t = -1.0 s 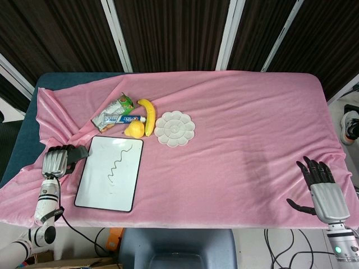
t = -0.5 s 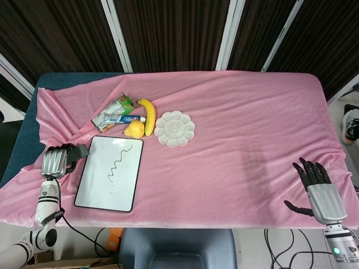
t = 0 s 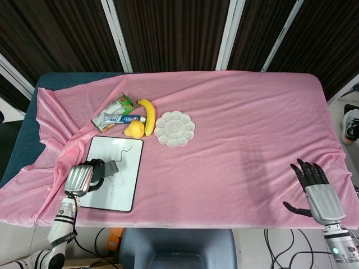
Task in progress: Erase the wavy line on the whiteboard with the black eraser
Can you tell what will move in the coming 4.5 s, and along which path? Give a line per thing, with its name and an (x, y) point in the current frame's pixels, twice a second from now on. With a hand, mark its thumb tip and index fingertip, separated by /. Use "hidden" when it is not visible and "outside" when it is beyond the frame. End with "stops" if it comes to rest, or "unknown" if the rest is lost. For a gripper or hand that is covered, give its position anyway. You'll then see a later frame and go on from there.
black eraser: (107, 170) (114, 171) (116, 163) (118, 153) (128, 149) (123, 140) (93, 142) (70, 152) (68, 158) (68, 159)
left robot hand: (103, 178)/(103, 162) (111, 179)/(111, 163) (113, 172)/(112, 155) (115, 161)/(113, 144) (126, 157)/(125, 141) (122, 149)/(119, 132) (89, 151)/(86, 133) (68, 160)/(64, 141) (67, 169)/(63, 143) (68, 176)/(65, 147)
right robot hand: (283, 202)/(291, 164) (284, 201)/(292, 163) (286, 200)/(294, 163) (288, 199)/(298, 162) (289, 198)/(299, 161) (289, 200)/(298, 163) (285, 203)/(292, 165) (278, 208)/(281, 170) stops

